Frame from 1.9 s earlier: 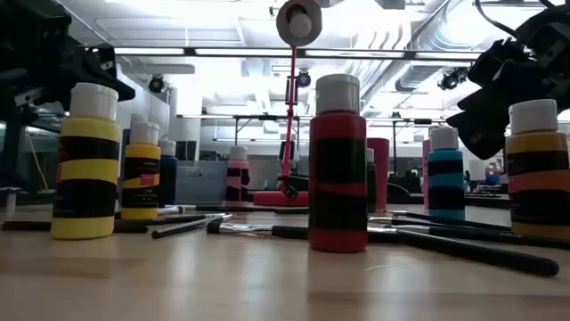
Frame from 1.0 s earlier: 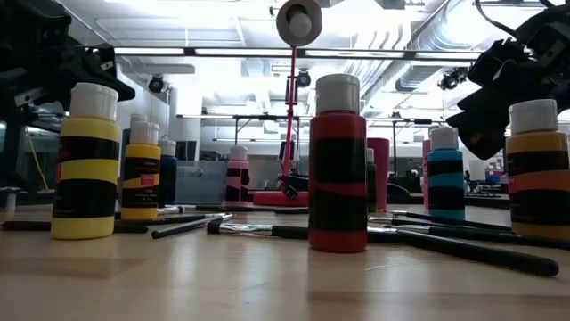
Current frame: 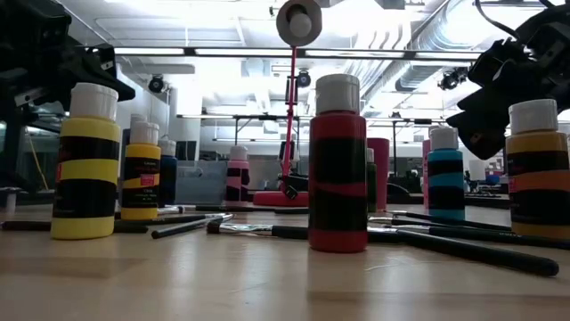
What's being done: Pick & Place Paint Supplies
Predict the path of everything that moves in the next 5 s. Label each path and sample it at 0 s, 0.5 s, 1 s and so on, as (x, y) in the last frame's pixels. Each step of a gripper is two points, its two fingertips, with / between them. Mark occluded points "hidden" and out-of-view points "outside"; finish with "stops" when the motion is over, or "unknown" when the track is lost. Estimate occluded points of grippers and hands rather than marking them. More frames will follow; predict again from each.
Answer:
dark blue paint bottle: (166, 174) (166, 174) (166, 174) (166, 174) (166, 174) (166, 174) (166, 174) (166, 174) (166, 174) (166, 174) (185, 146)
robot's left gripper: (134, 98)/(133, 98) (134, 97)/(133, 98) (139, 77)/(139, 77) (139, 77)/(139, 78) (150, 96)/(139, 97) (169, 112)/(163, 113) (164, 128)/(160, 134) (168, 140)/(168, 143) (173, 144)/(174, 148) (173, 148)/(174, 151) (188, 125)/(191, 125)

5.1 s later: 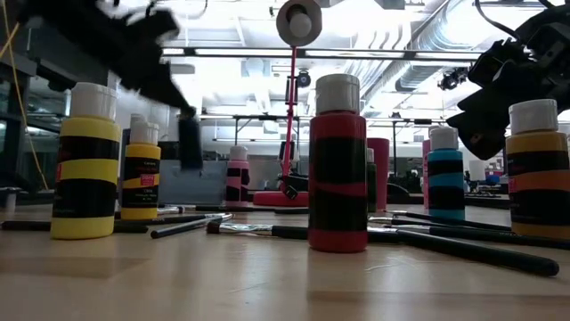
dark blue paint bottle: (190, 139) (196, 117) (193, 137) (191, 157) (189, 171) (189, 177) stops
robot's left gripper: (196, 107)/(199, 107) (195, 98)/(201, 99) (194, 138)/(201, 139) (190, 155)/(198, 157) (189, 156)/(197, 158) (186, 159)/(195, 161) (187, 160)/(196, 163) (184, 151)/(201, 155) (226, 120)/(232, 120) (244, 122)/(237, 119) (247, 146)/(238, 144)

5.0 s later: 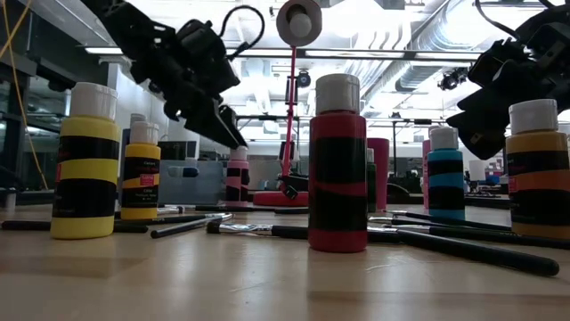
pink paint bottle: (238, 177) (238, 177) (239, 177) (249, 133) (224, 129) (213, 153) (210, 167) (208, 171) (207, 173) (206, 174) (204, 178)
robot's left gripper: (247, 146)/(238, 144) (247, 153)/(239, 151) (247, 151)/(244, 150) (250, 110)/(252, 111) (215, 116)/(222, 118) (214, 140)/(221, 141) (207, 145)/(216, 147) (206, 154)/(215, 156) (203, 152)/(212, 154) (202, 154)/(210, 156) (198, 152)/(209, 156)

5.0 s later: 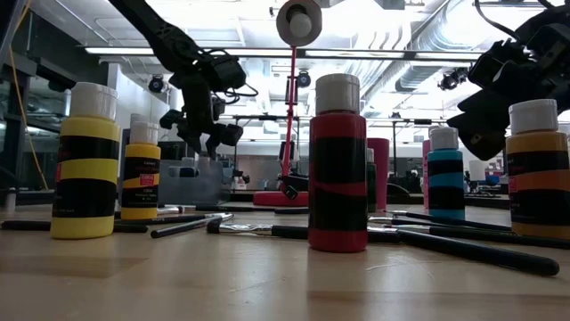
robot's left gripper: (198, 152)/(209, 156) (219, 138)/(229, 141) (237, 124)/(241, 125) (173, 123)/(173, 120) (169, 104)/(150, 96) (175, 110)/(134, 91) (169, 129)/(126, 120) (172, 140)/(132, 132) (161, 139)/(138, 133) (160, 139)/(141, 133) (168, 138)/(142, 129)

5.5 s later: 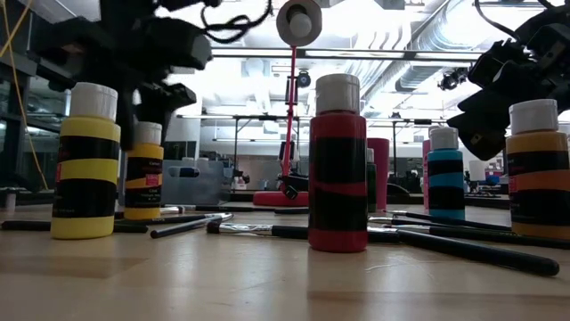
golden yellow paint bottle: (144, 172) (146, 172) (153, 166) (181, 138) (204, 119) (210, 137) (216, 167) (215, 177) stops
robot's left gripper: (161, 148)/(135, 141) (166, 135)/(144, 128) (164, 135)/(150, 131) (171, 99)/(164, 91) (204, 92)/(206, 90) (204, 121)/(209, 121) (214, 150)/(220, 151) (214, 158)/(220, 159) (211, 161)/(218, 162) (208, 159)/(221, 162) (217, 128)/(223, 133)

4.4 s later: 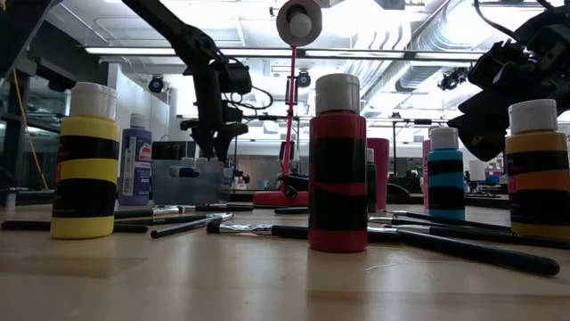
robot's left gripper: (209, 160)/(220, 162) (214, 137)/(224, 142) (197, 94)/(195, 95) (181, 70)/(158, 60) (159, 81)/(107, 56) (131, 107)/(74, 86) (135, 111)/(73, 90) (143, 101)/(81, 76) (136, 109)/(90, 92) (136, 105)/(89, 86) (135, 105)/(89, 87)

